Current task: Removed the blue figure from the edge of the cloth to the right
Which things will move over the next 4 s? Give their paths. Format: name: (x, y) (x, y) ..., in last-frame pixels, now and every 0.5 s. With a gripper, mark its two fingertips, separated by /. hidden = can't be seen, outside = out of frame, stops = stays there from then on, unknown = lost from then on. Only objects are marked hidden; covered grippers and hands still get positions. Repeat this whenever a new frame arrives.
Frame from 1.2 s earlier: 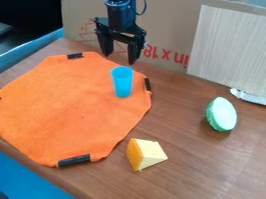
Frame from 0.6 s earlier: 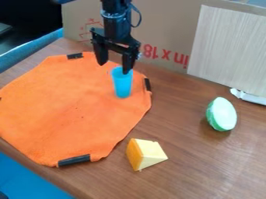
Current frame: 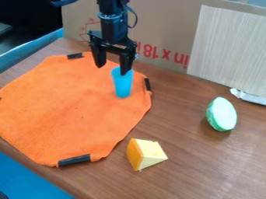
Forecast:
blue plastic cup: (122, 81) (122, 81) (122, 82) (121, 82) (143, 88) (163, 103) (171, 115) stops
black robot gripper: (101, 67)/(123, 75) (100, 68)/(122, 75) (102, 75)/(119, 80) (108, 80)/(115, 83) (130, 87)/(136, 89) (149, 101)/(156, 103) (156, 110)/(164, 114) (149, 100)/(164, 108) (138, 81)/(162, 92)

